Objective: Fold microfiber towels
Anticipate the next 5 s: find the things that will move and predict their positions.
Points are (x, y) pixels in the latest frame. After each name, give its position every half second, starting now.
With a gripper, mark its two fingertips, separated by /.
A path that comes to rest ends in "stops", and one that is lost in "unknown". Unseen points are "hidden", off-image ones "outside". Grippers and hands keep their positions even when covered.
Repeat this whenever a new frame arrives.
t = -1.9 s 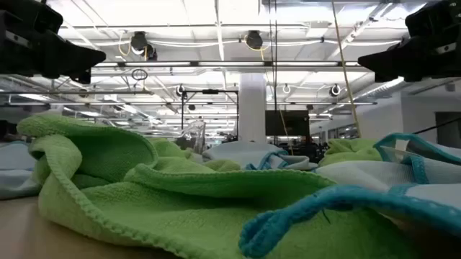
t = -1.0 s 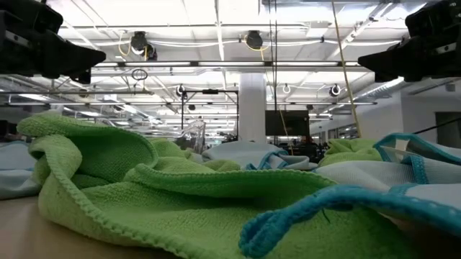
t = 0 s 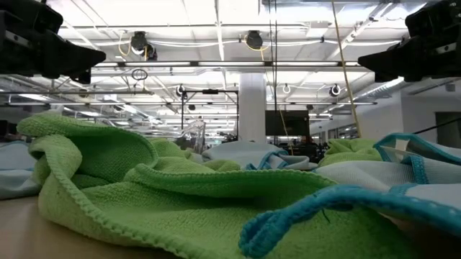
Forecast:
robot's left gripper: (103, 57)/(103, 57) (103, 57)/(103, 57) (103, 57)/(103, 56) (103, 57)/(103, 57) (103, 57)/(103, 57) (103, 57)/(103, 57) (103, 57)/(103, 57) (103, 56)/(103, 56) (103, 55)/(103, 55) (100, 28)/(100, 28) (127, 11)/(126, 11)

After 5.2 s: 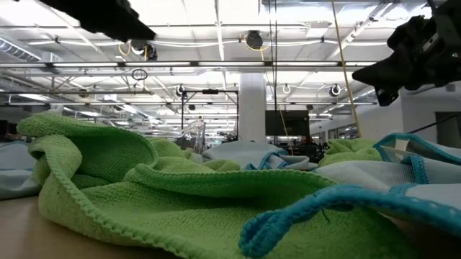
light blue towel with teal trim and card tag: (256, 158) (256, 158) (256, 158) (256, 158) (255, 155) (253, 144) (249, 133) (242, 124) (235, 115) stops
robot's left gripper: (156, 38)/(156, 38) (210, 68)/(211, 68) (249, 125)/(261, 135) (259, 141)/(277, 149) (247, 163)/(263, 169) (249, 145)/(250, 146) (238, 60)/(238, 60) (207, 21)/(207, 21) (201, 22)/(201, 22) (193, 8)/(194, 8) (194, 10)/(195, 11)
robot's right gripper: (355, 80)/(355, 80) (352, 90)/(352, 90) (350, 91)/(350, 91) (349, 88)/(349, 88) (347, 86)/(347, 86) (343, 67)/(343, 67) (330, 76)/(329, 78) (320, 133)/(317, 128) (345, 153)/(337, 145) (345, 150)/(336, 142) (333, 152)/(320, 141)

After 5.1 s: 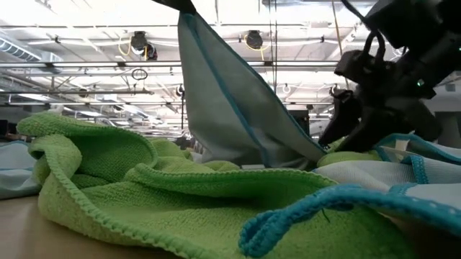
green microfiber towel: (360, 158) (360, 160) (361, 158) (362, 158) (363, 158) (364, 158) (363, 158) (363, 158) (364, 156) (366, 148) (367, 146)
robot's left gripper: (194, 10)/(195, 11) (195, 12)/(195, 12) (202, 28)/(202, 28) (192, 16)/(193, 16) (193, 21)/(194, 22) (195, 24)/(195, 24) (195, 24)/(195, 24) (195, 24)/(196, 25) (196, 26)/(196, 26) (199, 8)/(200, 8) (198, 2)/(198, 2)
robot's right gripper: (335, 156)/(322, 145) (344, 165)/(337, 155) (338, 160)/(331, 153) (372, 174)/(362, 167) (346, 135)/(338, 133) (345, 160)/(338, 155) (337, 158)/(333, 156) (338, 175)/(335, 172) (338, 162)/(337, 162) (331, 115)/(331, 115) (333, 118)/(332, 116)

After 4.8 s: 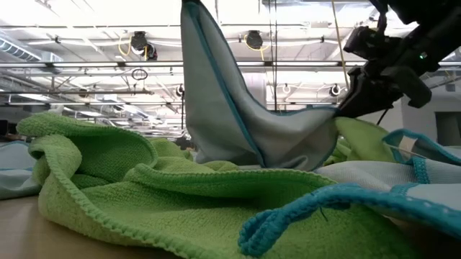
light blue towel with teal trim and card tag: (245, 109) (245, 114) (246, 116) (248, 118) (247, 119) (245, 111) (241, 71) (243, 40) (232, 18) (223, 18) (189, 11)
green microfiber towel: (365, 145) (369, 147) (370, 151) (371, 155) (370, 156) (368, 155) stops
robot's left gripper: outside (196, 12)/(196, 12) (195, 21)/(195, 21) (195, 24)/(196, 24) (195, 24)/(195, 25) (198, 15)/(198, 16) outside outside outside outside outside
robot's right gripper: (335, 119)/(334, 118) (341, 126)/(340, 120) (364, 145)/(359, 144) (357, 144)/(352, 143) (345, 152)/(343, 149) (338, 132)/(338, 132) (317, 3)/(317, 3) outside outside outside outside

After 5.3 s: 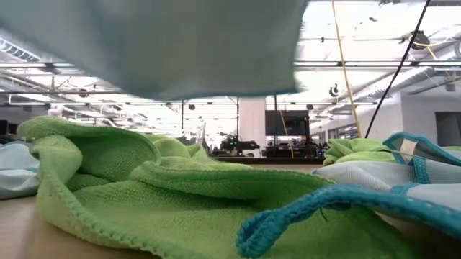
light blue towel with teal trim and card tag: (158, 4) (193, 64) (219, 114) (217, 122) (213, 125) (210, 133) (210, 138) stops
green microfiber towel: (189, 194) (199, 197) (207, 199) stops
robot's left gripper: outside outside (142, 42)/(142, 42) (139, 52)/(139, 52) (143, 65)/(143, 65) (135, 68)/(136, 68) (115, 95)/(115, 95) (126, 81)/(126, 82) (126, 82)/(126, 82) (131, 93)/(131, 93) (117, 89)/(117, 89)
robot's right gripper: outside outside (312, 44)/(312, 44) (312, 57)/(312, 57) (298, 75)/(298, 75) (301, 89)/(301, 89) (309, 103)/(309, 103) (307, 99)/(307, 99) (308, 100)/(308, 101) (305, 96)/(305, 96) (326, 117)/(326, 117)

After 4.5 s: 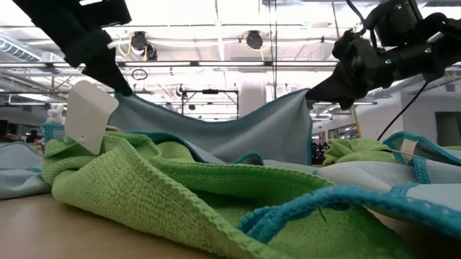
light blue towel with teal trim and card tag: (209, 140) (208, 140) (208, 141) (209, 142) (212, 147) (213, 150) (214, 153) stops
robot's left gripper: (131, 93)/(131, 93) (117, 89)/(117, 89) (110, 74)/(110, 74) (103, 82)/(103, 81) (96, 105)/(95, 105) (94, 105)/(92, 104) (94, 85)/(86, 78) (106, 51)/(98, 40) (100, 72)/(96, 64) (80, 129)/(80, 127) (75, 152)/(73, 155)
robot's right gripper: (305, 96)/(305, 96) (326, 117)/(326, 117) (318, 98)/(318, 98) (339, 118)/(339, 118) (345, 130)/(345, 130) (360, 138)/(356, 144) (382, 149)/(371, 166) (396, 160)/(386, 174) (412, 167)/(397, 175) (413, 153)/(397, 164) (396, 120)/(380, 135)

